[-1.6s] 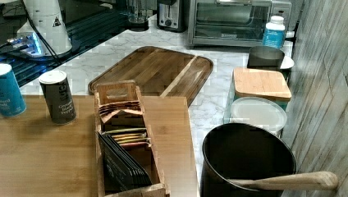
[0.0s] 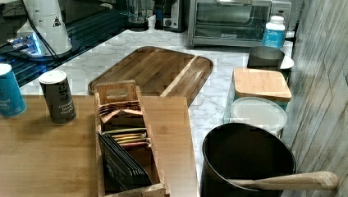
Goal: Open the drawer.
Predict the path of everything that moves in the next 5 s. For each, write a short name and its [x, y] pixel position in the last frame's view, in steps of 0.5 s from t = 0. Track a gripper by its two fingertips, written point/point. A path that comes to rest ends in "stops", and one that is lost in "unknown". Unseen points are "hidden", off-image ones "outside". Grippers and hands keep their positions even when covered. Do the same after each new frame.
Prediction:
black robot gripper: [159, 29]/[174, 27] [147, 46]/[148, 34] [122, 62]/[131, 49] [111, 74]/[122, 60] [110, 82]/[119, 68] [108, 90]/[116, 77] [108, 98]/[114, 85] [107, 105]/[113, 93] [107, 104]/[112, 94] [107, 101]/[111, 94] [109, 92]/[113, 87]

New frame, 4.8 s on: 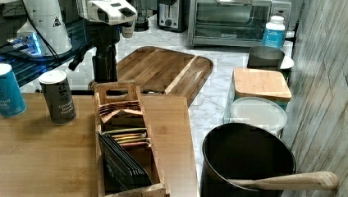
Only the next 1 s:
wooden drawer: [92, 103] [97, 94] [100, 88]
black robot gripper: [107, 100]/[111, 94] [112, 80]/[116, 75] [115, 69]/[119, 64]

